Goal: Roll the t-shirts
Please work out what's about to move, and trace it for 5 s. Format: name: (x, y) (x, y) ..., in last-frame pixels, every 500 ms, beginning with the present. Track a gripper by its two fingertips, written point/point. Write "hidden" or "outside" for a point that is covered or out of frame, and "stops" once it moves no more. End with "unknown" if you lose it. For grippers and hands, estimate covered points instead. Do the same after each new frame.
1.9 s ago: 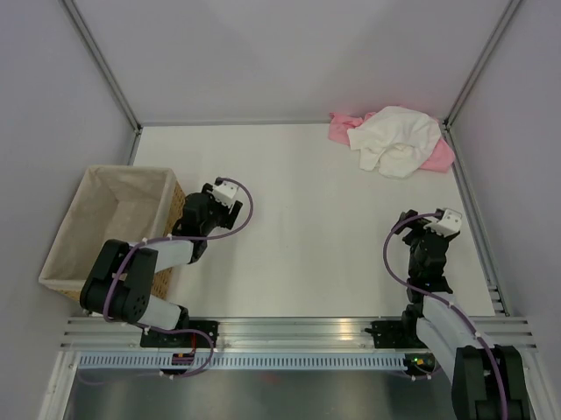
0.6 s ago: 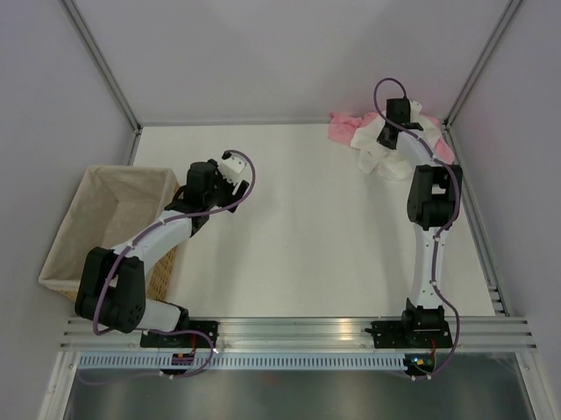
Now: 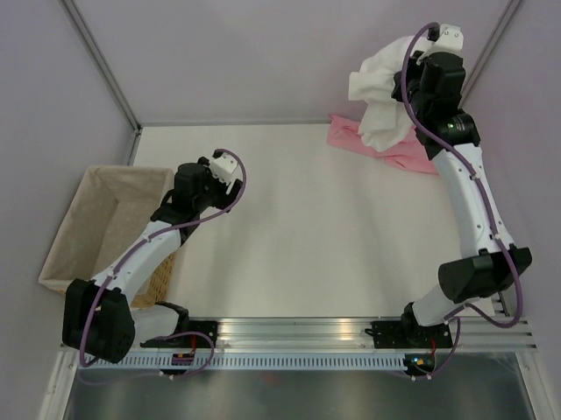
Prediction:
white printed t-shirt: (391, 94) (295, 177) (290, 201) (287, 225) (281, 213) (342, 176) (319, 202) (298, 224) (302, 221) stops
robot's left gripper: (215, 177)/(236, 191) (211, 171)/(234, 185) (216, 181)/(237, 196) (234, 209)/(250, 228) (231, 206)/(248, 225) (230, 195)/(248, 214) (221, 190)/(241, 208) (221, 202)/(239, 220) (229, 222)/(240, 233) (234, 222)/(234, 222) (230, 206)/(230, 206)
robot's right gripper: (399, 75)/(399, 75) (317, 138)/(323, 137) (322, 203)/(344, 205) (308, 234)/(324, 234) (290, 197)/(290, 197) (380, 141)/(380, 141) (269, 185)/(282, 180) (296, 206)/(314, 202) (299, 252)/(308, 250) (304, 232)/(305, 232) (285, 257)/(297, 250)

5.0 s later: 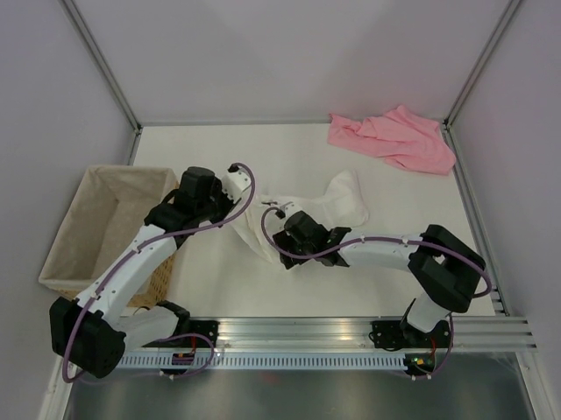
white printed t-shirt: (302, 220) (293, 213) (279, 199) (271, 190) (262, 165) (280, 174) (311, 201) (316, 201) (313, 189) (301, 160) (303, 202)
robot's left gripper: (230, 207)/(230, 207) (219, 188)/(219, 188) (175, 144)/(175, 144) (174, 137)/(174, 137) (144, 113)/(144, 113) (276, 224)/(277, 225) (273, 223)/(279, 237) (232, 192)/(247, 203) (241, 188)/(241, 188) (224, 146)/(224, 146) (225, 220)/(234, 239)
robot's right gripper: (282, 259)/(298, 249) (300, 233)/(300, 233) (375, 154)/(375, 154) (329, 134)/(329, 134) (307, 69)/(307, 69) (362, 113)/(367, 114) (366, 180)/(382, 184) (336, 245)/(351, 247) (336, 238)/(336, 238) (348, 118)/(348, 118) (373, 188)/(373, 188)

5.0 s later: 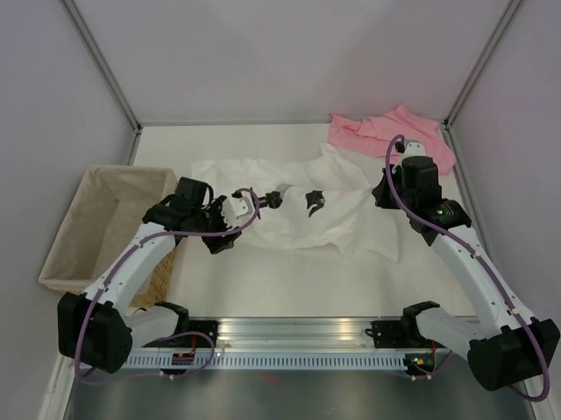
white printed t-shirt: (303, 204) (306, 203) (306, 203) (306, 203) (306, 202) (312, 190) (310, 200) (293, 171) (301, 179) (309, 194) (309, 194)
robot's left gripper: (225, 225)/(233, 244) (227, 207)/(238, 221) (237, 200)/(249, 210) (243, 205)/(249, 210) (247, 206)/(247, 206) (220, 168)/(220, 168) (208, 163)/(208, 163) (218, 135)/(218, 135) (222, 200)/(236, 212) (235, 196)/(247, 208) (238, 198)/(247, 205)
robot's right gripper: (375, 190)/(375, 190) (378, 196)/(378, 196) (376, 200)/(376, 200) (375, 200)/(375, 200) (376, 200)/(376, 200) (407, 174)/(407, 174) (406, 175)/(406, 175) (378, 135)/(378, 135) (360, 200)/(360, 200) (361, 192)/(361, 192) (363, 192)/(363, 192)

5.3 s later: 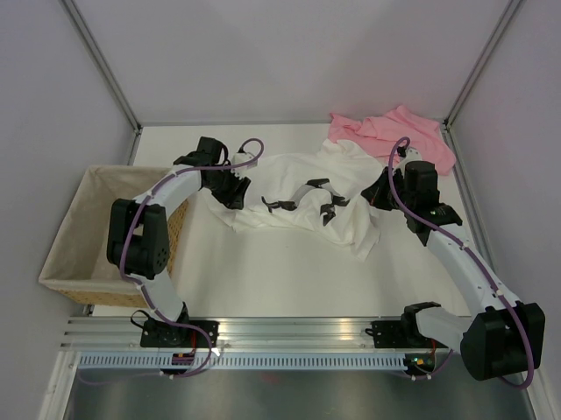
white printed t-shirt: (309, 194) (309, 194) (330, 182) (320, 146) (304, 112) (314, 162) (321, 199) (321, 199) (322, 199) (322, 196) (321, 190)
robot's left gripper: (235, 199)/(243, 207) (240, 206)/(240, 206) (188, 146)/(188, 146) (179, 133)/(179, 133) (160, 84)/(160, 84) (197, 167)/(197, 167) (208, 225)/(208, 225) (211, 229)/(211, 229) (210, 228)/(210, 228) (207, 236)/(207, 236) (208, 217)/(208, 217)
robot's right gripper: (363, 192)/(363, 192) (368, 194)/(368, 194) (450, 157)/(450, 157) (432, 143)/(432, 143) (435, 55)/(435, 55) (403, 178)/(403, 178) (390, 224)/(392, 226) (393, 220)/(410, 231) (386, 255)/(397, 264) (403, 237)/(403, 237) (401, 216)/(401, 216)

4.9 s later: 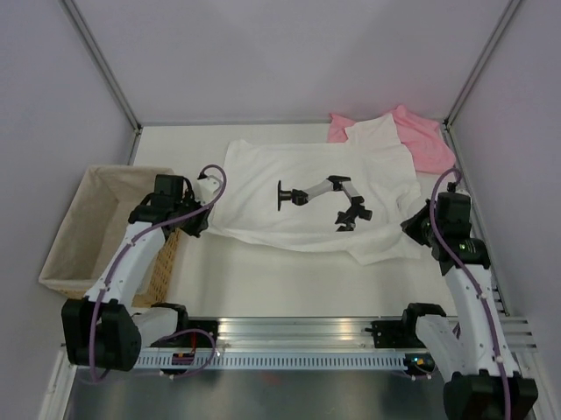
white printed t-shirt: (322, 192) (320, 184) (319, 182) (319, 181) (322, 181) (322, 180) (321, 190) (321, 198) stops
robot's left gripper: (207, 226)/(207, 226) (212, 195)/(212, 195) (214, 196)/(214, 196) (199, 185)/(214, 192) (216, 212)/(225, 229) (220, 212)/(220, 212) (213, 230)/(213, 230) (202, 213)/(212, 225) (209, 210)/(222, 223) (214, 212)/(225, 223) (220, 214)/(220, 214)
robot's right gripper: (403, 223)/(403, 223) (394, 196)/(394, 196) (392, 188)/(392, 188) (398, 184)/(414, 192) (407, 228)/(420, 238) (414, 230)/(414, 230) (421, 232)/(421, 232) (415, 217)/(428, 227) (386, 215)/(401, 223) (388, 209)/(397, 212) (396, 205)/(396, 205)

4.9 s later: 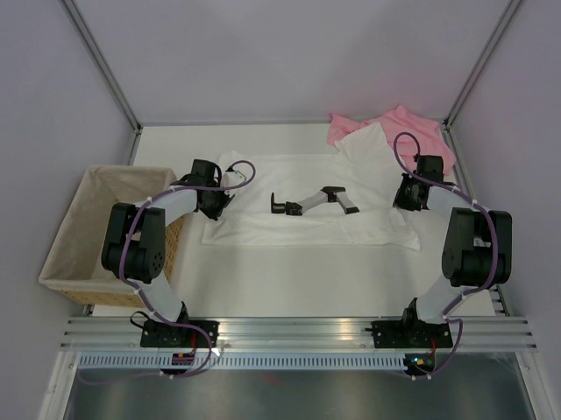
white printed t-shirt: (320, 195) (320, 193) (320, 193) (320, 193) (322, 194) (322, 201) (321, 213) stops
robot's left gripper: (221, 214)/(221, 214) (218, 212)/(218, 212) (209, 201)/(221, 210) (213, 213)/(224, 226) (212, 233)/(213, 234) (211, 243)/(211, 243) (208, 260)/(209, 263) (214, 172)/(233, 187) (213, 177)/(232, 181) (215, 179)/(227, 180) (224, 181)/(224, 181)
robot's right gripper: (395, 205)/(395, 205) (398, 199)/(398, 199) (398, 194)/(415, 200) (402, 233)/(418, 243) (418, 245)/(418, 245) (421, 249)/(421, 249) (423, 262)/(424, 264) (445, 185)/(459, 202) (399, 162)/(416, 168) (382, 168)/(395, 170) (390, 171)/(390, 171)

